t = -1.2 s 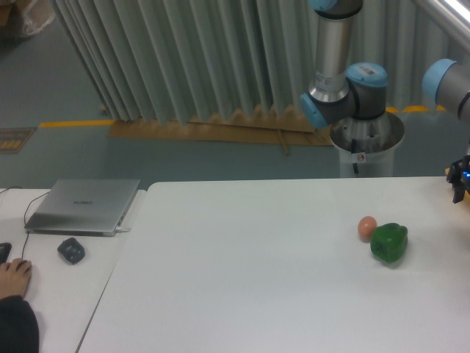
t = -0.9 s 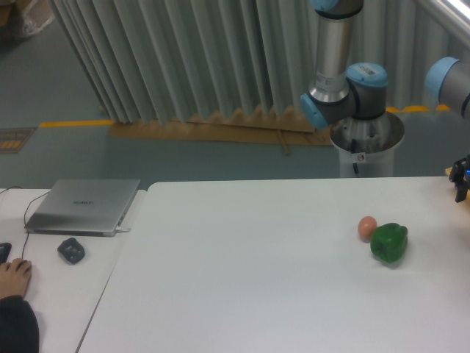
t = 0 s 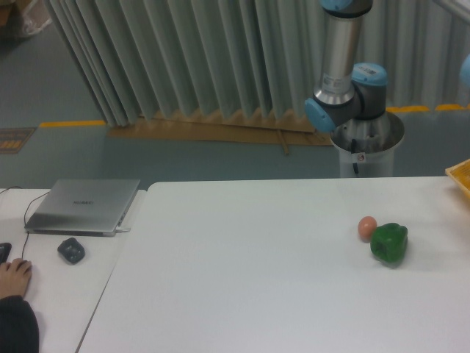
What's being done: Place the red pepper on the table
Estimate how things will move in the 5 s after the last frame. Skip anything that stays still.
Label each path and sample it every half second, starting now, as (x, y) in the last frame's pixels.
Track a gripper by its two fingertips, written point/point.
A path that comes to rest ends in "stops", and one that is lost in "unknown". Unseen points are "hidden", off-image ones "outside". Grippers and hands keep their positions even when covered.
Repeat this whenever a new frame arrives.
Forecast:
yellow basket: (463, 177) (463, 177) (463, 177) (463, 177) (463, 177) (463, 177) (463, 177) (463, 177) (463, 177) (462, 178) (459, 188)

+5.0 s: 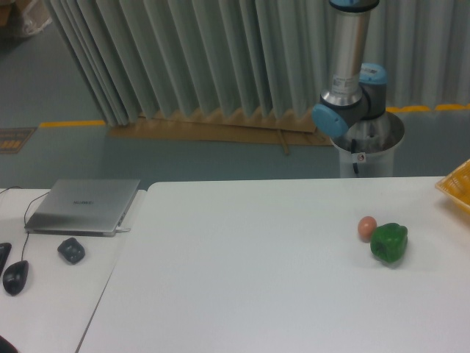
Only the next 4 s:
red pepper: hidden hidden hidden hidden (442, 225) (432, 264) (426, 280) (423, 288) (423, 290)
robot gripper: outside outside outside outside (433, 212)/(457, 229) (423, 250)/(447, 269) (415, 268)/(439, 286) (409, 269)/(438, 292) (408, 259)/(442, 284)

